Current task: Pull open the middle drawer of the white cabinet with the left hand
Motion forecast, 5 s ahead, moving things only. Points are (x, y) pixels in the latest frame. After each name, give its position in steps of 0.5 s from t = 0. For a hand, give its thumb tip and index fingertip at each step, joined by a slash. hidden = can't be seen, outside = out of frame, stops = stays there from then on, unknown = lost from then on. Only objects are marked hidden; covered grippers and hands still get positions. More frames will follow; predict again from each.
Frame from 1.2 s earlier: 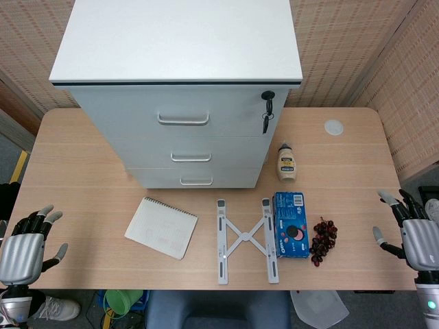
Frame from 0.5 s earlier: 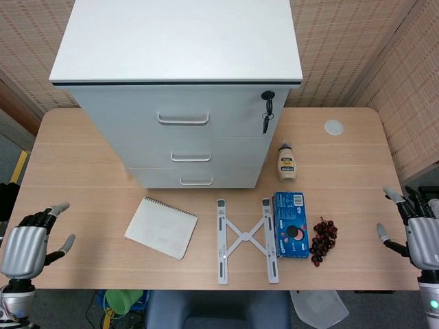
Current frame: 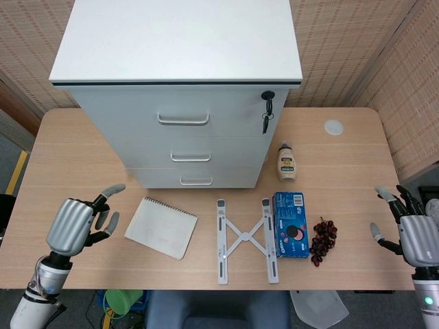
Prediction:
white middle drawer: (191, 153) (191, 153) (191, 153) (191, 153) (190, 156) (190, 160) (189, 163) (189, 167) (189, 171) (188, 174) (188, 177)
left robot hand: (117, 213)/(124, 186) (155, 198)/(167, 171) (175, 180)/(188, 158) (178, 174)/(189, 157) (177, 178)/(188, 163) (175, 185)/(187, 170) (174, 192)/(185, 178) (174, 201)/(186, 187) (172, 209)/(185, 194) (168, 216)/(182, 201) (165, 223)/(179, 207)

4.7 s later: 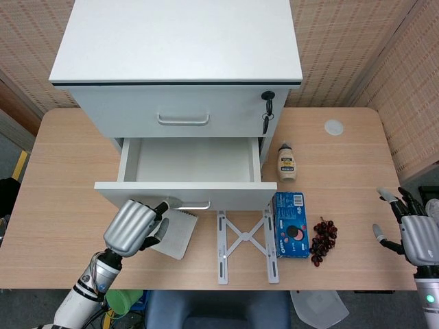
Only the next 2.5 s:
left robot hand: (167, 219)/(181, 204) (163, 225)/(178, 209) (160, 224)/(171, 208) (128, 219)/(134, 219) (84, 224)/(89, 220) (62, 236)/(64, 221)

